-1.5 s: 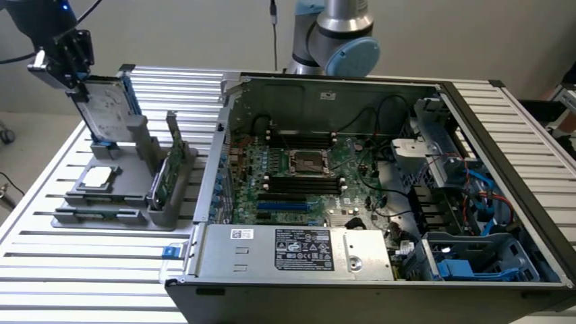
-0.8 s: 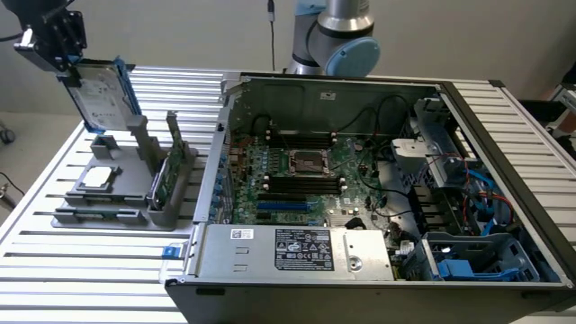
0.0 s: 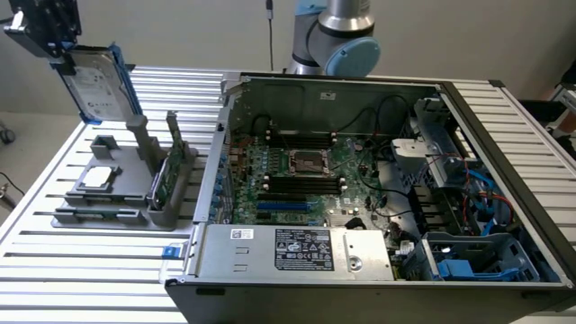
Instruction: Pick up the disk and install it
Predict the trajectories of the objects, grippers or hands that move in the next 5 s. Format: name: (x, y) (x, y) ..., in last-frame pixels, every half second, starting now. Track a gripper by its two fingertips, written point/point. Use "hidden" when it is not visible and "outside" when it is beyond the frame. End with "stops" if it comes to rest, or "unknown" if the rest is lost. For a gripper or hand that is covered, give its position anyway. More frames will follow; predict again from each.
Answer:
hard disk in blue caddy: (97, 85) (101, 77) (105, 69) (111, 61) (118, 54) (127, 46) (140, 39) (153, 32) (167, 29) (181, 29) (196, 30)
gripper: (80, 70)/(74, 78) (80, 62)/(74, 70) (86, 54)/(80, 62) (93, 45)/(87, 53) (101, 36)/(95, 44) (110, 27)/(104, 35) (119, 17)/(113, 25) (130, 8)/(124, 16) (144, 5)/(139, 13) (159, 6)/(154, 14) (175, 8)/(171, 16)

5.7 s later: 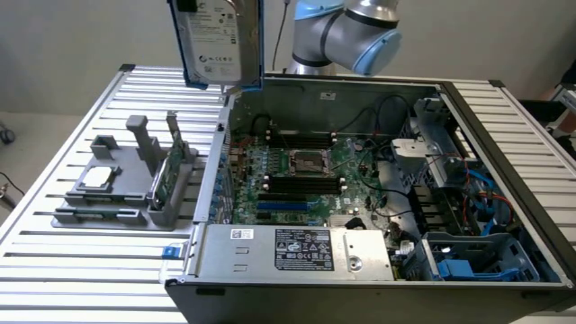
hard disk in blue caddy: (219, 34) (236, 38) (254, 41) (273, 44) (289, 48) (302, 55) (310, 65) (327, 73) (347, 77) (369, 82) (391, 87)
gripper: (198, 12)/(195, 21) (216, 16)/(213, 25) (234, 20)/(232, 29) (252, 24)/(251, 33) (270, 29)/(270, 39) (282, 36)/(282, 47) (287, 49)/(287, 60) (302, 58)/(303, 70) (323, 62)/(325, 74) (344, 66)/(347, 79) (366, 72)/(370, 85)

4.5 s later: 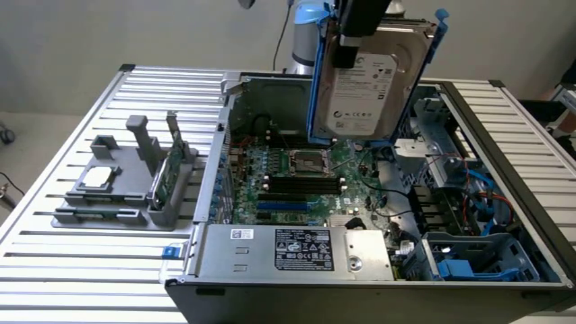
hard disk in blue caddy: (369, 82) (391, 87) (414, 93) (436, 100) (453, 110) (469, 120) (486, 130) (502, 140) (511, 152) (517, 163) (523, 175)
gripper: (344, 66)/(347, 79) (366, 72)/(370, 85) (388, 79)/(393, 92) (408, 87)/(415, 101) (426, 96)/(434, 111) (445, 106)/(453, 123) (464, 116)/(474, 133) (484, 126)/(495, 144) (504, 135)/(516, 155) (520, 149)/(534, 170) (527, 163)/(542, 184)

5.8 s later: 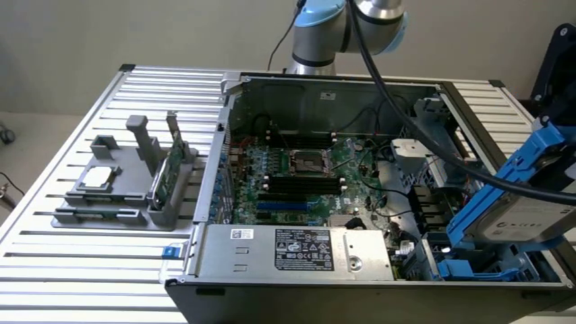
hard disk in blue caddy: (533, 193) (527, 198) (522, 202) (517, 206) (511, 210) (508, 212) (505, 215) (502, 218) (500, 221) (496, 224) (492, 228)
gripper: (519, 177)/(533, 198) (512, 182)/(525, 203) (503, 183)/(515, 204) (496, 187)/(508, 207) (493, 191)/(504, 210) (491, 193)/(502, 212) (487, 195)/(498, 215) (484, 197)/(494, 217) (480, 200)/(490, 219) (477, 204)/(486, 223) (472, 208)/(482, 227)

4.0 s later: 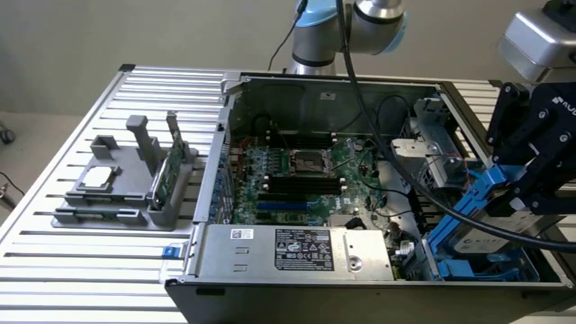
hard disk in blue caddy: (500, 221) (496, 224) (492, 228) (488, 232) (484, 236) (478, 242) (466, 254) (455, 266) stops
gripper: (480, 200)/(490, 219) (477, 204)/(486, 223) (472, 208)/(482, 227) (468, 212)/(477, 231) (464, 216)/(473, 235) (461, 220)/(469, 238) (456, 223)/(465, 243) (453, 224)/(464, 248) (456, 221)/(466, 245) (458, 221)/(467, 242) (463, 225)/(468, 237)

